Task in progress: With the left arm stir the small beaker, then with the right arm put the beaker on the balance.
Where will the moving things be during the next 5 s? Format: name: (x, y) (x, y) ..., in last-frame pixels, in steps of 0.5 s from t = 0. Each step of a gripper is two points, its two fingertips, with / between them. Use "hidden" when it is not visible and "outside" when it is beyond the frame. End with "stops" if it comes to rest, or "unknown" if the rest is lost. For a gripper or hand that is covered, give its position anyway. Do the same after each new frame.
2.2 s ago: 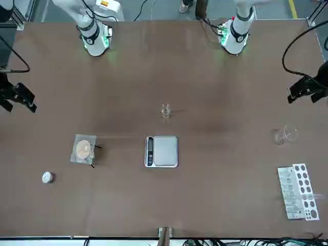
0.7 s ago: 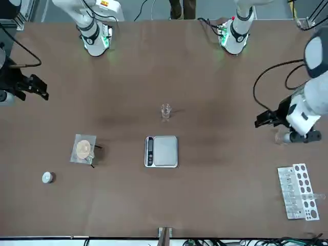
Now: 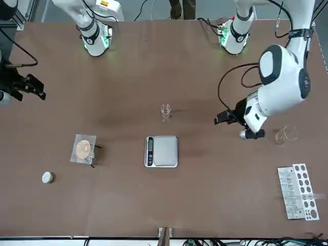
glass stirring rod: (215, 121) (190, 113) (182, 111) (175, 108) (169, 107) stops
left gripper: (44, 99)/(21, 100) (44, 99)/(20, 100) (44, 99)/(21, 100) (45, 98)/(22, 99) (45, 98)/(23, 99) (45, 98)/(23, 99) (45, 98)/(22, 99) (44, 97)/(22, 98) (42, 97)/(19, 98) (37, 96)/(14, 96) (35, 95)/(12, 95)
right gripper: (215, 120)/(215, 124) (190, 112)/(190, 115) (182, 109)/(183, 112) (175, 106)/(176, 109) (170, 104)/(171, 106) stops

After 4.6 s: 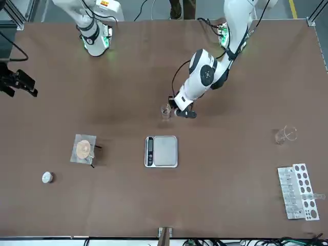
right gripper: (169, 105)/(170, 107) (168, 104)/(169, 107) (166, 104)/(168, 106) (165, 102)/(166, 104) (163, 100)/(165, 103) (161, 99)/(163, 101) (161, 100)/(163, 102) (160, 102)/(162, 104) (160, 103)/(162, 105) stops

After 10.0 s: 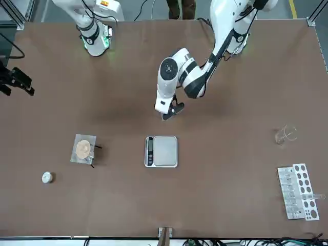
glass stirring rod: (161, 111) (161, 110) (161, 109) (162, 107) (164, 104) (166, 101) (210, 112) (267, 115) (302, 109) (310, 111) (312, 114)
left gripper: (33, 95)/(10, 95) (33, 95)/(10, 95) (34, 95)/(10, 95) (34, 95)/(11, 95) (35, 95)/(11, 95) (35, 95)/(11, 95) (34, 94)/(10, 94) (39, 92)/(15, 94) (50, 89)/(27, 97) (65, 91)/(47, 108) (85, 100)/(71, 121)
right gripper: (159, 108)/(161, 110) (159, 106)/(161, 109) (159, 105)/(161, 107) (159, 103)/(161, 105) (162, 100)/(164, 102) (164, 98)/(166, 100) (209, 110)/(210, 113) (267, 114)/(268, 118) (303, 109)/(304, 112) (312, 111)/(313, 114) (314, 114)/(315, 117)

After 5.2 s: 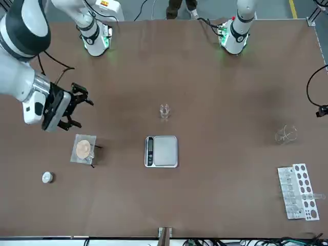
glass stirring rod: (314, 113) (313, 117) (305, 120) (297, 123) (294, 127) (293, 131) (293, 132) (291, 134) stops
left gripper: (93, 105)/(80, 127) (109, 111)/(101, 134) (123, 111)/(116, 134) (134, 107)/(128, 129) (139, 103)/(134, 125) (142, 100)/(138, 121) (147, 98)/(144, 118) (151, 97)/(148, 116) (154, 98)/(152, 117) (158, 99)/(155, 118) (161, 99)/(159, 118)
right gripper: (316, 113)/(317, 116) (315, 117)/(316, 120) (307, 119)/(308, 122) (299, 122)/(300, 125) (296, 125)/(297, 128) (295, 127)/(296, 130) (297, 128)/(298, 131) (302, 129)/(303, 132) (307, 122)/(308, 126) (312, 116)/(313, 120) (312, 108)/(313, 113)

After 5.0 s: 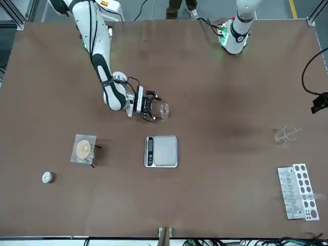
small glass beaker: (165, 111) (165, 111) (165, 110) (165, 109) (166, 109) (166, 109) (166, 110) (165, 112) (163, 118) (160, 128) (159, 135)
left gripper: (161, 99)/(159, 118) (163, 100)/(160, 118) (164, 98)/(162, 117) (166, 98)/(164, 116) (167, 100)/(165, 117) (169, 102)/(167, 118) (169, 104)/(167, 117) (168, 107)/(167, 119) (166, 112)/(164, 125) (163, 121)/(161, 135) (162, 129)/(159, 142)
right gripper: (312, 108)/(313, 113) (294, 92)/(295, 96) (286, 88)/(287, 93) (291, 92)/(293, 97) (290, 93)/(291, 98) (285, 96)/(286, 100) (286, 96)/(288, 100) (287, 96)/(288, 101) (288, 97)/(289, 102) (289, 98)/(290, 103) (290, 100)/(292, 105)

